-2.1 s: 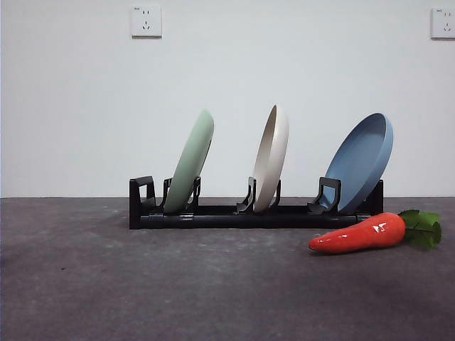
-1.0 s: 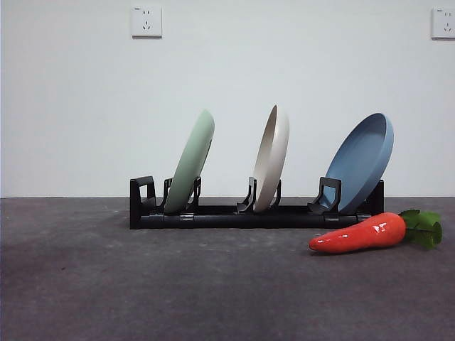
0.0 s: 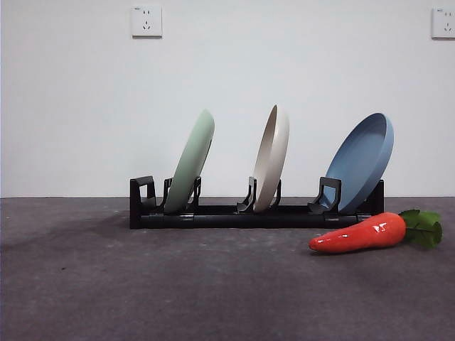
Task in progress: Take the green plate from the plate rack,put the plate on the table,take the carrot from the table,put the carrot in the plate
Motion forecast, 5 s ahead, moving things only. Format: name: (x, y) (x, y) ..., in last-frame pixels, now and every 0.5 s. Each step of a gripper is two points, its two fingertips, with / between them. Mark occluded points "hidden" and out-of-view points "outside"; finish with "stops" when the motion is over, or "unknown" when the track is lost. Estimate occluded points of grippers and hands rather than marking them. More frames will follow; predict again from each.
green plate: (189, 161) (189, 161) (189, 161) (189, 161) (189, 147) (180, 76) (174, 114) (197, 242) (204, 258) stops
left gripper: outside (160, 70)/(203, 51) (184, 129)/(219, 124) (196, 138)/(210, 140) (192, 117)/(205, 120) (185, 38)/(196, 44) (179, 90)/(182, 105) (192, 244)/(192, 274) outside outside outside
right gripper: outside outside outside outside outside outside outside outside outside (379, 121)/(454, 139) (356, 218)/(439, 241)

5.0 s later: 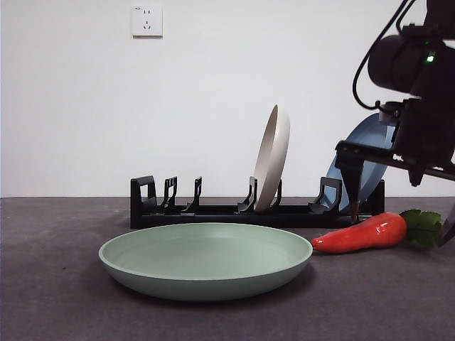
orange carrot with green leaves: (378, 233) (379, 233) (395, 238) (372, 166) (235, 217) (222, 237) (209, 242) (215, 244) stops
right gripper: (355, 222)/(439, 246) (343, 228)/(421, 249) (369, 236)/(406, 242) (345, 160)/(382, 162) (210, 198)/(247, 206) (190, 206)/(238, 223) (189, 169)/(244, 199) (341, 0)/(353, 54) outside outside outside

